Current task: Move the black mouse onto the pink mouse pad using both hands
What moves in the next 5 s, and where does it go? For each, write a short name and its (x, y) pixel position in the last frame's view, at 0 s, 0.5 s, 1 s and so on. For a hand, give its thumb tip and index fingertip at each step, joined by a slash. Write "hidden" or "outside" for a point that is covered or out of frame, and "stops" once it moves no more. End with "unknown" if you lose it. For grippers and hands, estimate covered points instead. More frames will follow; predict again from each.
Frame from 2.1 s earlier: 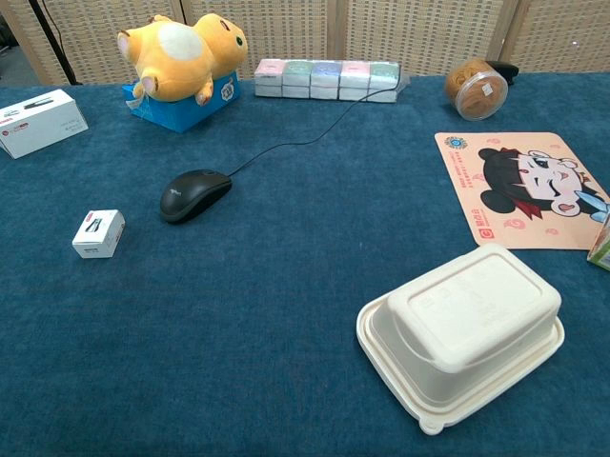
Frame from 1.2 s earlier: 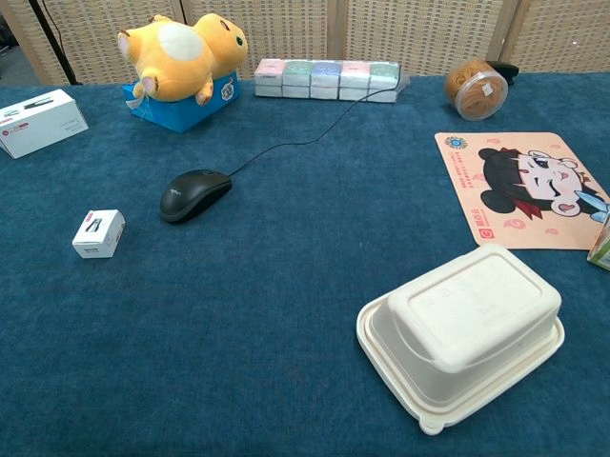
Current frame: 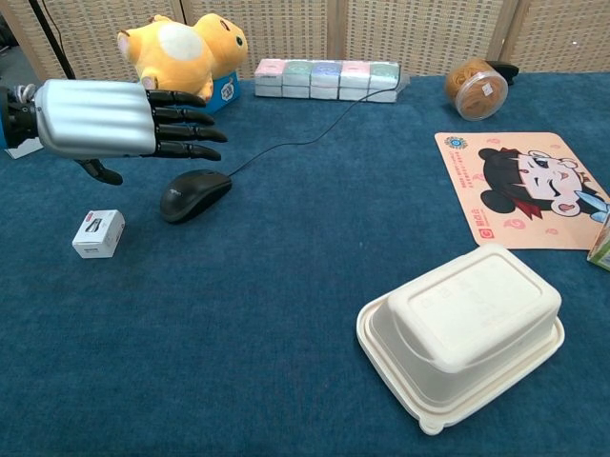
black wired mouse: (195, 195) (195, 195) (196, 195) (203, 184) (246, 150) (337, 138) (372, 164) (387, 186) stops
left robot hand: (121, 181)/(220, 157) (138, 193)/(236, 177) (157, 199)/(247, 187) (175, 190)/(239, 181) (217, 159)/(278, 146) (310, 150)/(372, 131) (344, 178)/(403, 155) (349, 188)/(434, 146) (324, 151)/(408, 75) (218, 98)/(286, 12) (21, 70)/(57, 0)

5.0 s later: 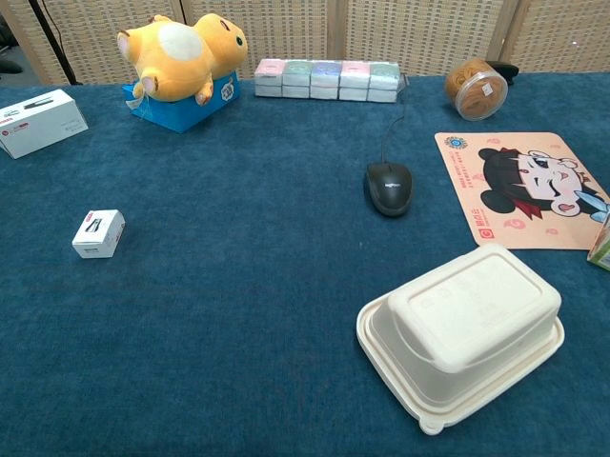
black wired mouse: (389, 189) (389, 189) (389, 189) (389, 189) (397, 187) (417, 181) (421, 175) (424, 164) (461, 137) (540, 151) (540, 167)
right robot hand: outside (490, 146)/(471, 50) (393, 158)/(379, 69) (348, 184)/(335, 101) (374, 194)/(367, 112) (409, 195)/(407, 116) (414, 191)/(415, 126) (412, 178)/(412, 142) (446, 150)/(452, 113) (519, 159)/(535, 125) (517, 177)/(539, 144)

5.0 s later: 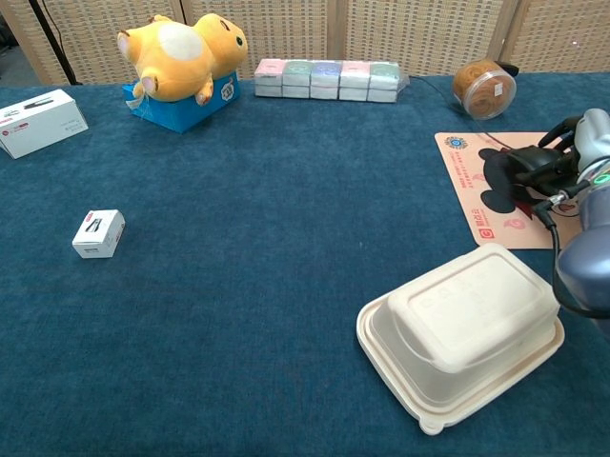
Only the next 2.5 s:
right robot hand: (517, 178)/(539, 145) (519, 180)/(543, 147) (517, 179)/(540, 144) (517, 181)/(541, 141) (532, 129)/(527, 106) outside

